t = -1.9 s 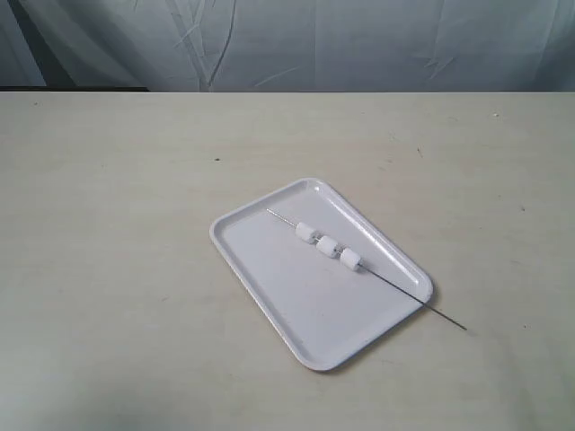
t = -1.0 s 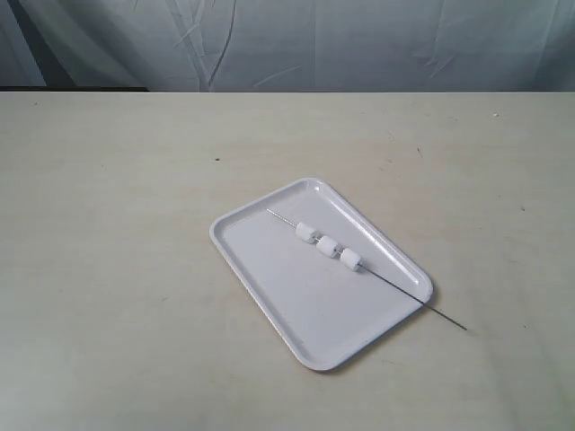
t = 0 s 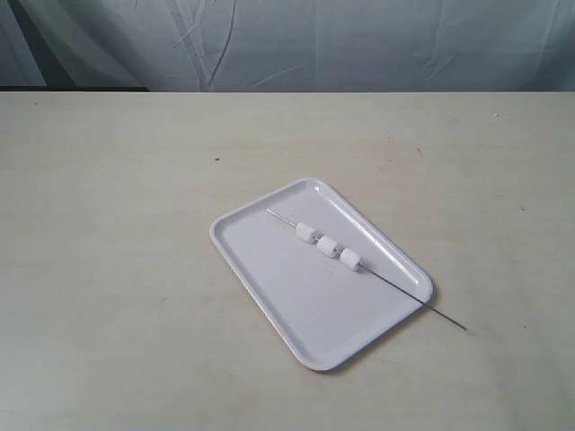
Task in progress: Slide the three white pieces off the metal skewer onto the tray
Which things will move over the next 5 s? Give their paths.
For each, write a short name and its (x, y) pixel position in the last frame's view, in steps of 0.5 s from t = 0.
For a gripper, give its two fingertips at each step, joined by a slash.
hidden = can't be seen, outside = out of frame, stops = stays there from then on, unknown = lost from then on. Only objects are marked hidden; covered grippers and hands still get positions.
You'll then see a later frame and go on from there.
metal skewer: (367, 269) (367, 269) (367, 269) (367, 269) (367, 269) (367, 269) (366, 270) (367, 268) (360, 210) (366, 215) (365, 224)
white marshmallow: (306, 233) (306, 233) (306, 233) (306, 233) (306, 233) (306, 233) (307, 232) (310, 228) (304, 157) (314, 152) (314, 161)
white marshmallow: (328, 246) (328, 246) (328, 246) (328, 246) (328, 246) (328, 246) (328, 246) (330, 242) (324, 177) (335, 180) (335, 187)
white marshmallow: (351, 260) (351, 260) (351, 260) (351, 260) (351, 260) (351, 260) (351, 260) (351, 257) (348, 196) (359, 205) (358, 214)
robot's left gripper: outside outside (106, 155)/(131, 174) (207, 248)/(223, 274) (229, 237)/(245, 262) (232, 240)/(248, 265) (239, 247)/(254, 273) (239, 247)/(254, 273) (239, 239)/(268, 250) (280, 211)/(305, 184) (295, 177)/(312, 144)
robot's right gripper: outside outside (481, 144)/(519, 119) (438, 261)/(461, 238) (432, 325)/(451, 302) (434, 336)/(447, 318) (433, 340)/(446, 323) (438, 329)/(439, 328) (430, 284)/(431, 283) (438, 313)/(439, 312) (436, 327)/(437, 326)

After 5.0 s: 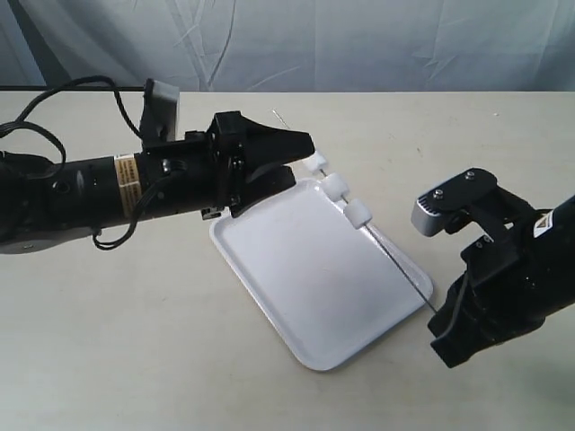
metal skewer: (365, 224) (363, 229) (353, 230) (348, 231) (346, 230) (345, 230) (346, 235) (347, 245) (345, 243) (342, 235) (342, 234)
white marshmallow: (314, 161) (311, 166) (303, 167) (298, 167) (298, 164) (298, 164) (299, 168) (300, 176) (300, 173) (299, 165) (299, 164)
white marshmallow: (335, 187) (333, 194) (324, 194) (318, 193) (317, 191) (316, 191) (317, 196) (319, 207) (318, 205) (316, 195) (315, 193)
white marshmallow: (358, 214) (356, 220) (347, 221) (341, 221) (341, 221) (340, 221) (340, 226) (342, 237) (341, 235) (338, 227) (338, 225)
robot's left gripper: (295, 177)/(312, 144) (296, 166)/(317, 136) (294, 169)/(316, 140) (297, 172)/(316, 150) (302, 168)/(312, 155) (303, 166)/(311, 156) (302, 164)/(310, 154) (277, 145)/(284, 134) (299, 172)/(312, 155) (304, 168)/(310, 160) (303, 165)/(309, 157)
robot's right gripper: (436, 327)/(437, 326) (436, 335)/(437, 334) (425, 337)/(425, 336) (419, 338)/(419, 337) (415, 343)/(416, 342) (412, 346)/(413, 346) (413, 350)/(414, 349) (422, 377)/(423, 376) (412, 359)/(413, 358) (407, 359)/(408, 358) (406, 359)/(407, 358)

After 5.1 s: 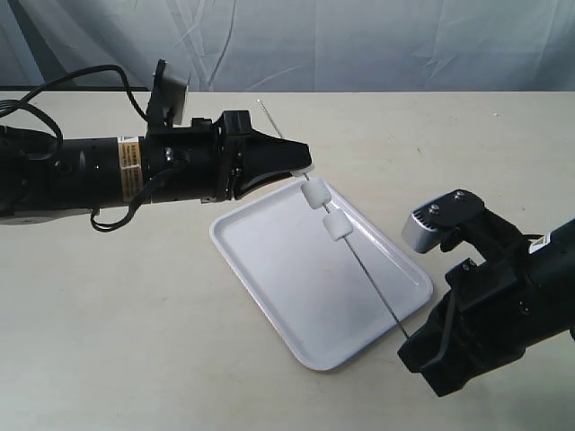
metal skewer: (341, 233) (342, 231) (344, 241) (334, 249) (344, 297) (347, 270) (352, 273) (347, 250) (338, 220) (332, 202) (327, 200)
white marshmallow: (299, 163) (301, 160) (300, 165) (261, 141) (207, 111) (255, 216) (317, 253) (330, 260) stops
white marshmallow: (315, 193) (317, 190) (318, 199) (306, 209) (308, 256) (314, 227) (317, 229) (315, 207) (311, 178) (307, 161) (304, 160)
white marshmallow: (338, 224) (339, 223) (340, 232) (329, 240) (335, 285) (340, 260) (344, 260) (339, 237) (331, 207) (325, 189) (321, 187)
robot's left gripper: (304, 164)/(309, 157) (304, 159)/(309, 153) (302, 159)/(306, 153) (263, 134)/(266, 128) (211, 111)/(214, 104) (258, 215)/(263, 211) (290, 236)/(303, 225) (268, 180)/(274, 166) (301, 157)/(307, 141) (301, 163)/(310, 148) (310, 167)/(319, 155)
robot's right gripper: (406, 359)/(407, 358) (406, 360)/(406, 359) (408, 376)/(409, 375) (409, 381)/(409, 381) (429, 418)/(429, 417) (430, 400)/(430, 399) (433, 401)/(434, 400) (420, 325)/(421, 324) (388, 312)/(389, 312) (382, 324)/(383, 323) (373, 319)/(374, 318)

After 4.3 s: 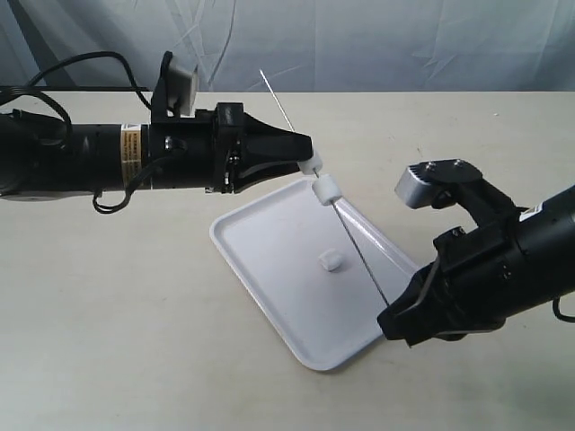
metal skewer: (333, 203) (329, 201) (325, 198) (321, 196) (322, 202) (323, 208) (332, 215) (332, 268) (330, 275) (331, 260) (333, 250)
white marshmallow: (308, 162) (305, 160) (302, 159) (299, 157) (294, 151) (289, 145) (285, 120) (238, 91) (226, 148) (258, 215) (272, 245)
white marshmallow: (327, 189) (323, 188) (319, 186) (314, 184) (316, 189) (317, 194) (324, 197) (319, 249) (318, 259) (320, 245) (323, 235)
robot's left gripper: (302, 163)/(311, 149) (310, 168)/(320, 154) (311, 166)/(318, 157) (313, 158)/(317, 152) (312, 156)/(316, 151) (298, 139)/(301, 134) (293, 113)/(296, 108) (249, 103)/(251, 98) (207, 119)/(210, 115) (301, 222)/(304, 219) (277, 250)/(301, 238)
robot's right gripper: (385, 323)/(386, 322) (373, 319)/(374, 318) (375, 320)/(376, 319) (378, 318)/(379, 318) (384, 324)/(385, 323) (384, 337)/(384, 336) (387, 347)/(388, 346) (393, 361)/(394, 360) (427, 420)/(427, 419) (421, 392)/(422, 390) (418, 381)/(419, 380)

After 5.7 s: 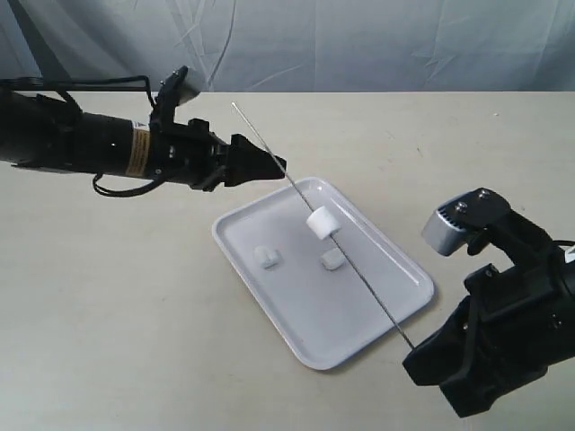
metal skewer: (332, 237) (338, 181) (338, 163) (320, 165) (303, 174) (303, 170) (305, 171) (310, 180) (313, 192) (313, 202) (305, 212)
white marshmallow: (323, 223) (331, 166) (332, 146) (314, 147) (296, 158) (296, 155) (299, 155) (305, 157) (287, 116) (271, 96) (244, 96)
robot's left gripper: (262, 175)/(286, 172) (273, 185)/(286, 169) (269, 193)/(282, 176) (299, 168)/(311, 149) (306, 157)/(317, 136) (308, 159)/(315, 146) (310, 155)/(313, 151) (314, 157)/(316, 154) (307, 117)/(311, 115) (274, 90)/(276, 86) (243, 56)/(245, 52)
robot's right gripper: (413, 368)/(414, 367) (391, 283)/(392, 283) (374, 283)/(375, 283) (355, 293)/(356, 293) (347, 306)/(348, 306) (345, 301)/(345, 301) (345, 300)/(346, 299) (352, 333)/(353, 332) (358, 352)/(358, 351) (358, 358)/(358, 357) (356, 356)/(356, 356)

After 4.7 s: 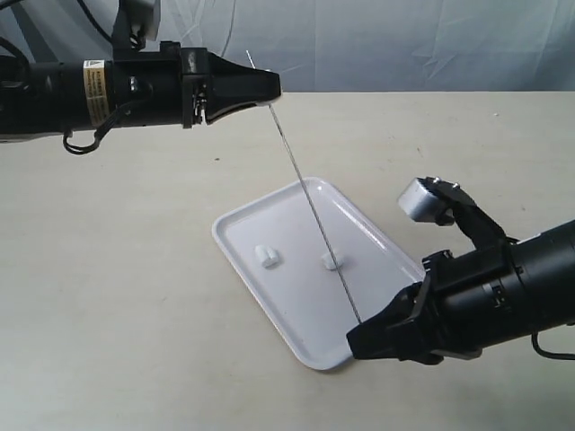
metal skewer: (310, 203) (301, 217) (292, 232) (328, 184) (374, 163) (367, 196) (359, 228) (352, 260) stops
white marshmallow: (264, 92) (230, 98) (196, 105) (254, 203) (291, 261) (297, 269) (302, 276) (308, 284) stops
robot's left gripper: (270, 86)/(272, 82) (217, 21)/(219, 17) (207, 112)/(211, 110) (297, 232)/(300, 231) (293, 256)/(314, 251) (272, 211)/(289, 212) (187, 96)/(205, 95) outside outside outside (6, 251)/(56, 287)
robot's right gripper: (357, 357)/(358, 357) (376, 407)/(377, 407) (376, 394)/(376, 393) (368, 336)/(368, 335) (413, 288)/(414, 287) (388, 271)/(389, 271) (395, 309)/(396, 309) (411, 338)/(418, 335) (403, 284)/(419, 276) (534, 181)/(560, 167) (529, 228)/(553, 212)

